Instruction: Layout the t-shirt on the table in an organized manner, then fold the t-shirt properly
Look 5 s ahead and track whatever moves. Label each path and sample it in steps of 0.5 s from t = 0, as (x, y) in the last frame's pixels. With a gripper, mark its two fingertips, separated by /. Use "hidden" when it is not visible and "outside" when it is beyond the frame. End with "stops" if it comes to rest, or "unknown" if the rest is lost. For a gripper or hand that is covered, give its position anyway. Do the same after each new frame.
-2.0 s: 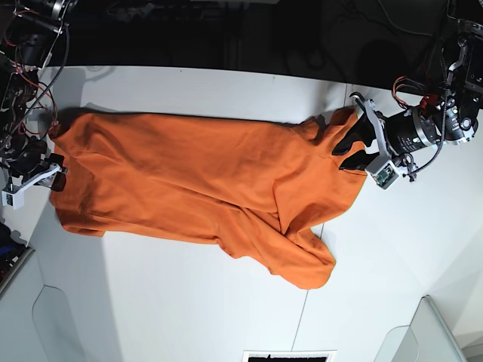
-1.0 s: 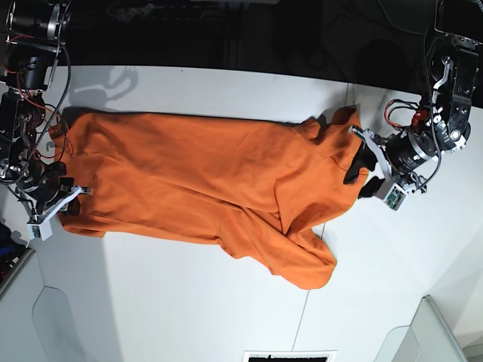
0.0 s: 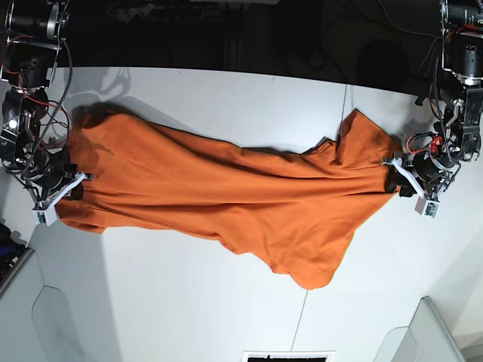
orange t-shirt: (229, 189) (229, 182) (229, 182) (229, 182) (229, 182) (226, 179) (213, 172) (212, 173) (219, 179) (231, 187) (239, 192)
robot's left gripper: (390, 186)/(374, 180) (363, 201)/(348, 187) (292, 116)/(280, 98) (220, 96)/(205, 81) (176, 129)/(159, 120) (166, 100)/(166, 99) (174, 44)/(172, 40) (208, 97)/(188, 77) (230, 143)/(207, 132) (323, 200)/(302, 197) (310, 134)/(292, 122)
robot's right gripper: (75, 196)/(75, 196) (86, 222)/(86, 222) (179, 213)/(179, 213) (165, 218)/(165, 218) (142, 220)/(141, 220) (135, 217)/(134, 217) (111, 211)/(111, 211) (111, 236)/(110, 236) (132, 228)/(132, 228) (132, 231)/(132, 231) (136, 226)/(136, 226)

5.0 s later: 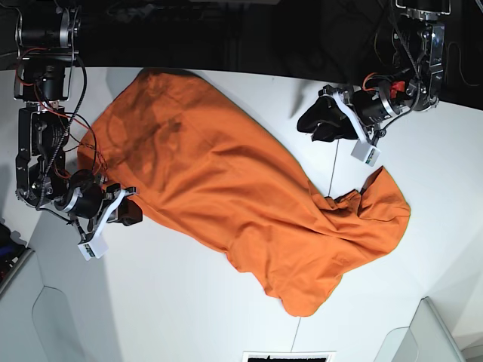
orange t-shirt: (239, 192) (238, 193) (238, 194) (244, 192) (239, 188) (238, 191) (232, 190) (228, 189) (228, 188) (231, 189) (242, 197)
robot's left gripper: (310, 134)/(292, 122) (251, 117)/(236, 101) (197, 111)/(197, 110) (233, 104)/(232, 103) (214, 96)/(214, 95) (212, 141)/(210, 139) (217, 141)/(204, 122) (289, 167)/(272, 152) (319, 179)/(303, 173) (362, 194)/(346, 187) (367, 197)/(352, 190)
robot's right gripper: (136, 226)/(136, 226) (141, 203)/(141, 203) (135, 188)/(134, 188) (122, 186)/(121, 186) (121, 194)/(121, 194) (95, 210)/(95, 210) (72, 193)/(57, 190) (67, 170)/(53, 167) (84, 173)/(77, 172) (58, 208)/(57, 208) (55, 232)/(39, 229)

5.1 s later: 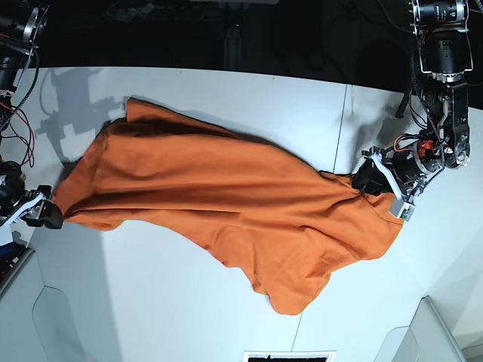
orange t-shirt: (244, 199) (244, 199) (244, 199) (244, 199) (244, 199) (236, 183) (235, 179) (240, 182) (260, 188) (257, 186) (255, 184)
robot's left gripper: (364, 195)/(349, 188) (318, 184)/(301, 166) (170, 98)/(159, 75) (166, 121)/(159, 100) (158, 101)/(158, 99) (148, 63)/(147, 62) (149, 64)/(149, 62) (178, 97)/(177, 95) (246, 131)/(246, 130) (271, 123)/(271, 121) (285, 104)/(285, 103)
robot's right gripper: (55, 233)/(39, 230) (32, 237)/(17, 231) (40, 223)/(25, 218) (39, 224)/(24, 219) (44, 228)/(29, 223) (100, 238)/(82, 238) (126, 240)/(126, 240) (137, 222)/(137, 222) (151, 184)/(151, 184) (140, 184)/(140, 184) (113, 193)/(113, 193)

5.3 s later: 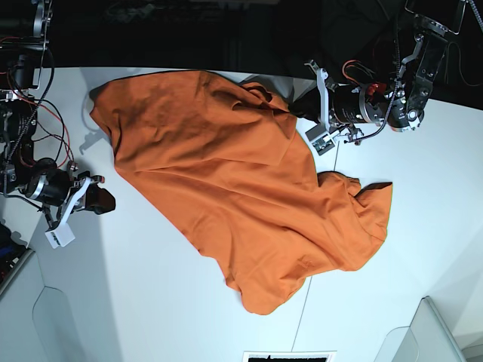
orange t-shirt: (253, 183) (255, 180) (256, 177) (258, 174) (256, 170) (253, 167) (244, 167) (235, 166) (225, 166) (215, 165) (205, 164)
robot's left gripper: (287, 103)/(286, 101) (285, 102)/(284, 101) (281, 79)/(281, 77) (309, 58)/(308, 57) (299, 35)/(293, 16) (344, 106)/(332, 86) (325, 182)/(318, 174) (317, 163)/(311, 159) (269, 170)/(264, 163) (265, 190)/(260, 184) (258, 145)/(254, 139)
robot's right gripper: (111, 213)/(111, 213) (131, 155)/(131, 155) (123, 140)/(123, 140) (106, 152)/(106, 152) (107, 161)/(107, 161) (108, 212)/(108, 212) (188, 244)/(188, 244) (200, 222)/(199, 222) (161, 199)/(160, 199) (139, 202)/(135, 203) (143, 249)/(141, 249)

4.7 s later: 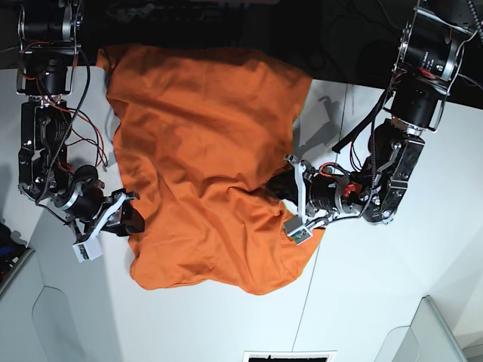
orange t-shirt: (211, 164) (202, 164) (199, 163) (240, 168) (241, 168) (237, 168) (243, 177) (260, 191) stops
robot's left gripper: (269, 190)/(264, 183) (251, 124)/(247, 117) (268, 146)/(264, 139) (288, 225)/(283, 220) (291, 255)/(285, 249) (293, 159)/(289, 154) (305, 178)/(301, 172) (326, 224)/(321, 218) (309, 228)/(299, 215) (203, 215)/(193, 201) (203, 196)/(193, 185)
robot's right gripper: (137, 234)/(128, 235) (169, 248)/(169, 248) (150, 224)/(150, 224) (140, 210)/(140, 210) (116, 229)/(116, 229) (111, 239)/(111, 239) (111, 216)/(111, 216) (102, 218)/(101, 218) (50, 203)/(34, 201) (94, 161)/(78, 160) (133, 169)/(115, 172)

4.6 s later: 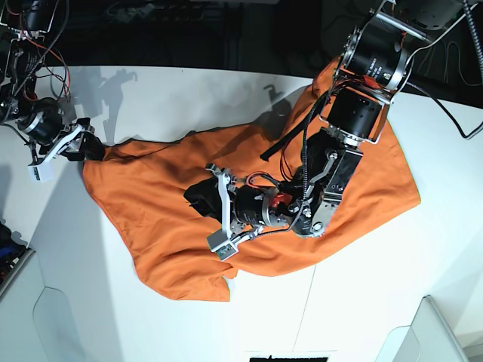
robot's left gripper: (195, 210)/(185, 196) (205, 192)/(195, 181) (208, 185)/(198, 173) (211, 182)/(201, 170) (208, 181)/(198, 168) (201, 189)/(191, 176) (207, 186)/(197, 174) (207, 186)/(198, 174) (205, 188)/(195, 175) (206, 187)/(196, 174) (212, 189)/(202, 177)
robot's right gripper: (98, 163)/(81, 162) (137, 168)/(124, 170) (117, 162)/(116, 162) (47, 198)/(33, 197) (86, 155)/(73, 153) (143, 161)/(129, 163) (134, 137)/(133, 137) (78, 124)/(59, 129) (97, 159)/(77, 162) (143, 150)/(127, 158) (145, 126)/(144, 126)

